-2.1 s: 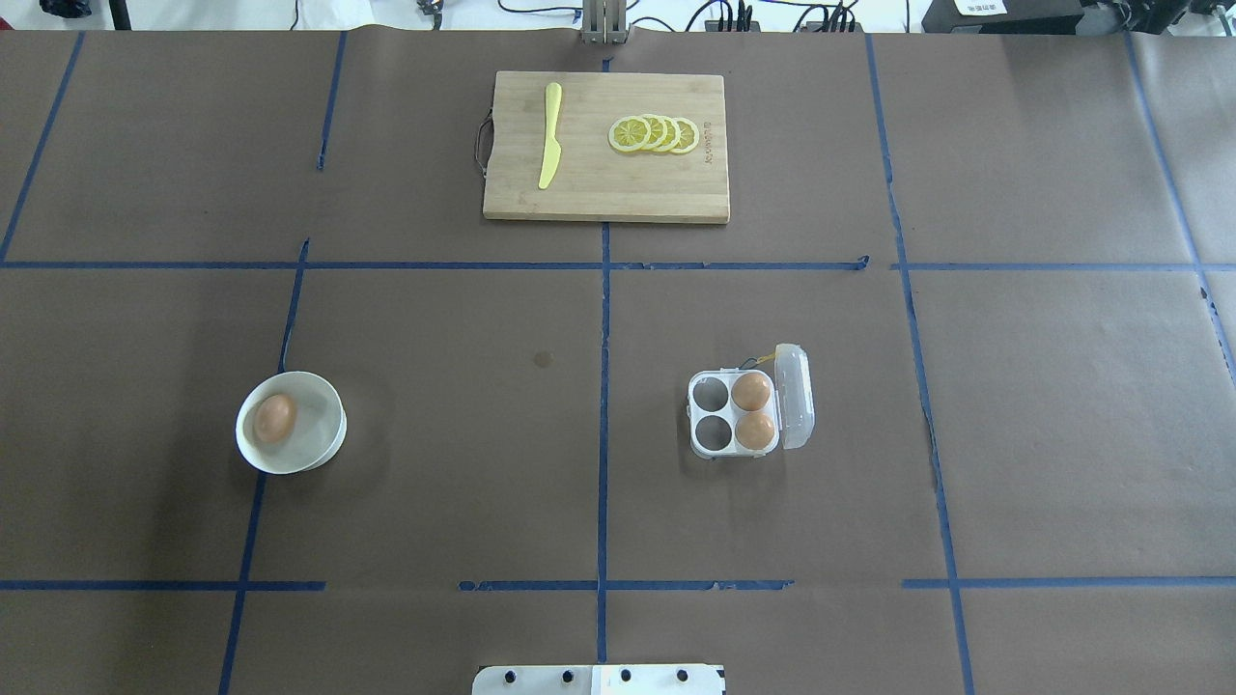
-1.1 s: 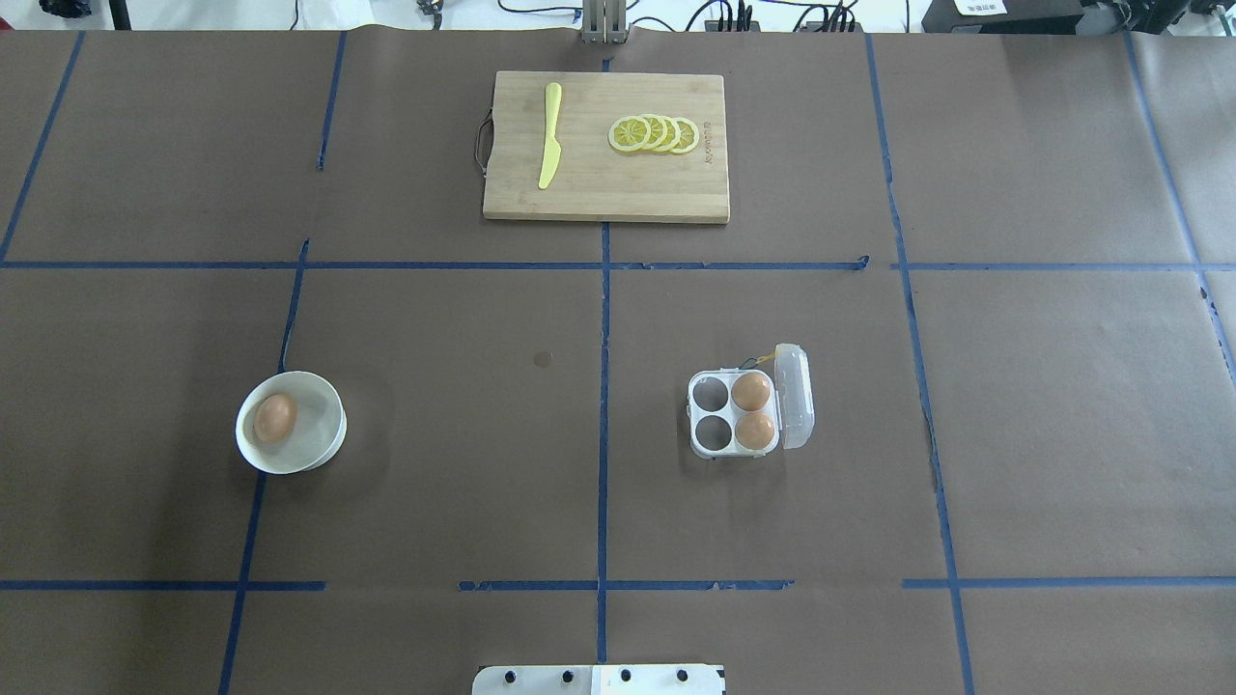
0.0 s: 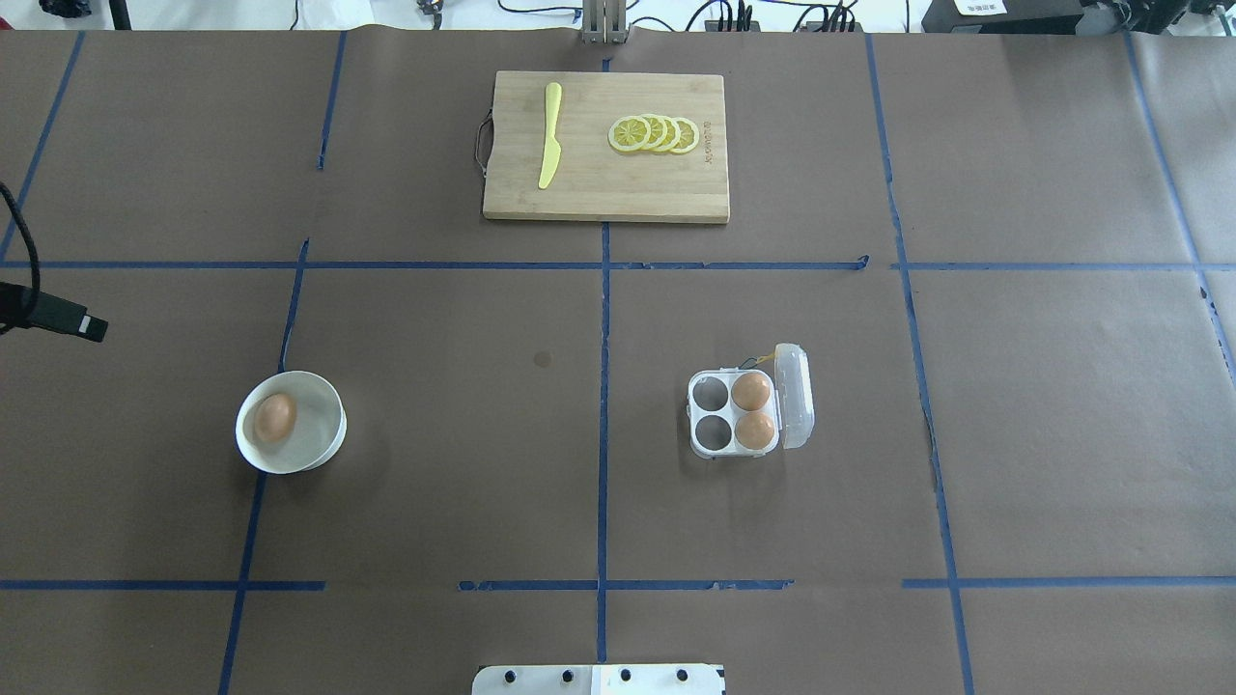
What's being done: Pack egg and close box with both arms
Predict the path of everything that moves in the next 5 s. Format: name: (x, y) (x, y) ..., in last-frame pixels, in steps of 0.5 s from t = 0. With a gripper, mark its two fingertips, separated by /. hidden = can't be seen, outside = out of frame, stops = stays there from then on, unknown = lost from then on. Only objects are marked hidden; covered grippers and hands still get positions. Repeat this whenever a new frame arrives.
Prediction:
robot's left gripper: (51, 326)/(118, 338) (180, 408)/(254, 405) (220, 419)/(300, 416) (244, 414)/(323, 415) (246, 419)/(318, 422) (252, 418)/(321, 423) (256, 418)/(320, 424) (258, 418)/(317, 425) (260, 419)/(313, 426) (270, 420)/(307, 425) (264, 399)/(303, 403)

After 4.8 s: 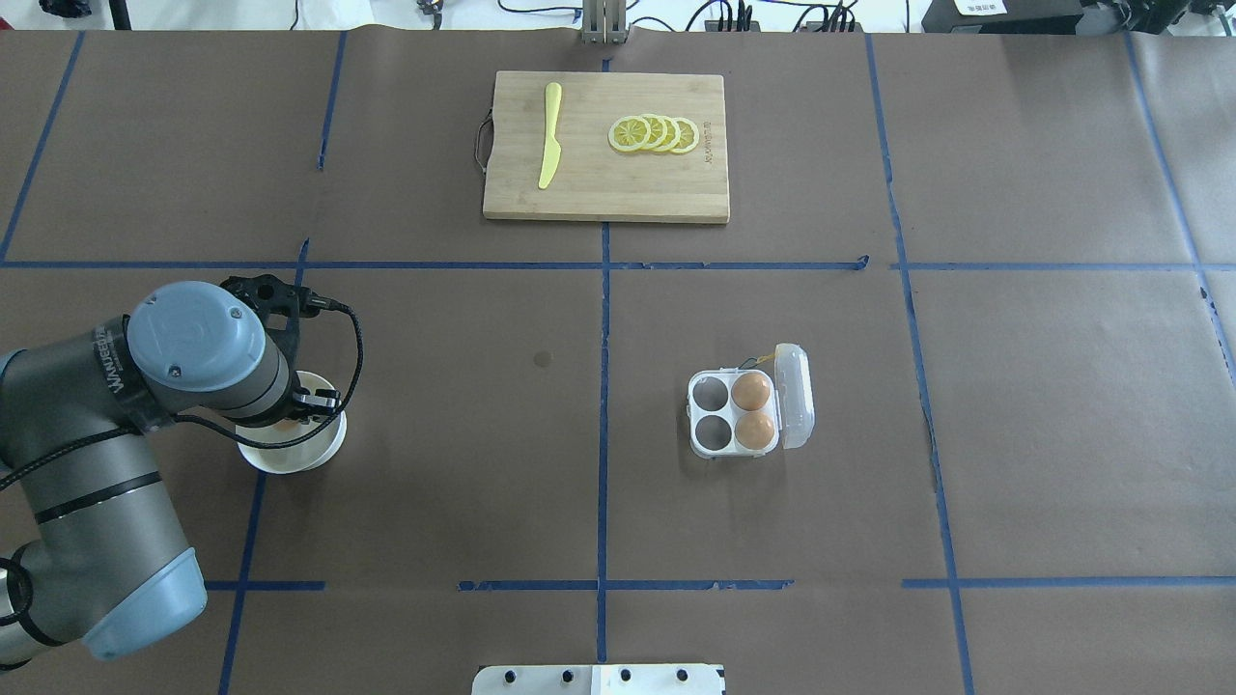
brown egg: (282, 411) hidden hidden (569, 394) (692, 424) (716, 435) stops
robot's left gripper: (269, 411)/(307, 415) (282, 382)/(322, 386) (419, 376)/(458, 379) (599, 392)/(636, 398) (684, 427)/(720, 435) (706, 437)/(742, 445) (711, 433)/(748, 442) (709, 426)/(748, 435) (687, 415)/(764, 432) (626, 364)/(705, 380) (485, 280)/(557, 305)
robot's right gripper: outside outside outside outside outside outside outside outside outside (1207, 284)/outside (1083, 313)/(1133, 326)

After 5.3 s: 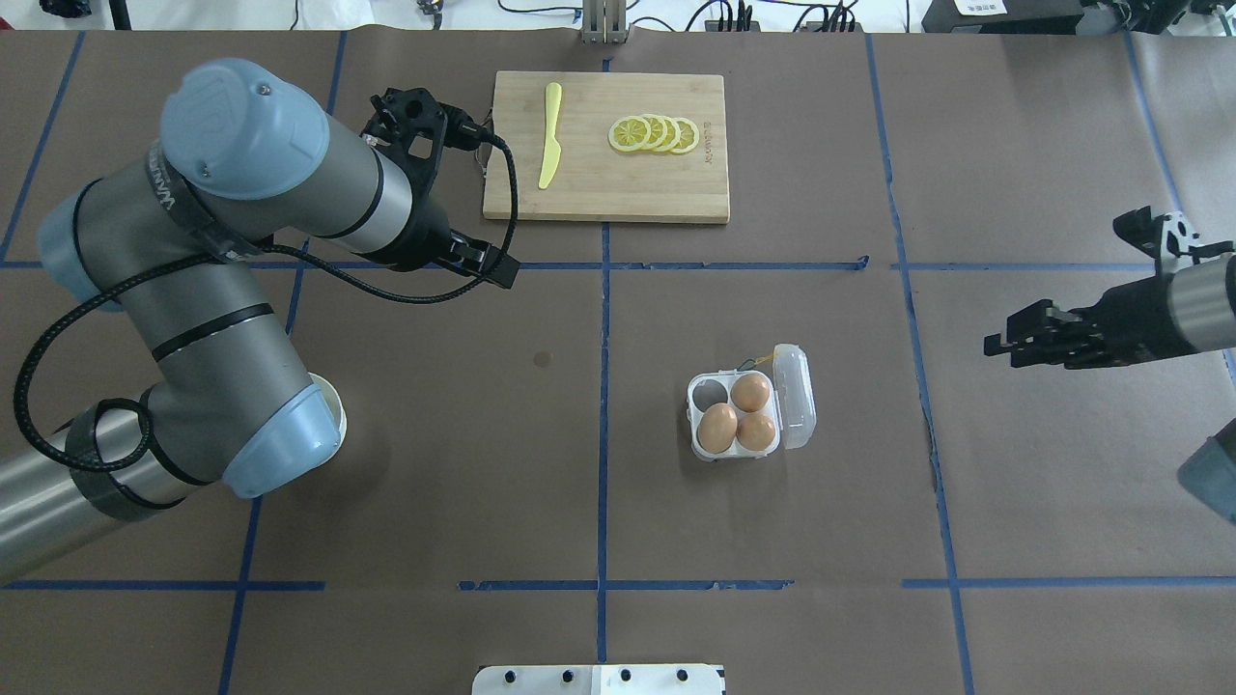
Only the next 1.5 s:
robot's left gripper: (436, 251)/(507, 277) (414, 246)/(485, 272) (404, 233)/(476, 259) (325, 209)/(395, 241)
robot's right gripper: (983, 345)/(1014, 359) (788, 371)/(794, 374) (602, 377)/(648, 395) (644, 328)/(716, 361)

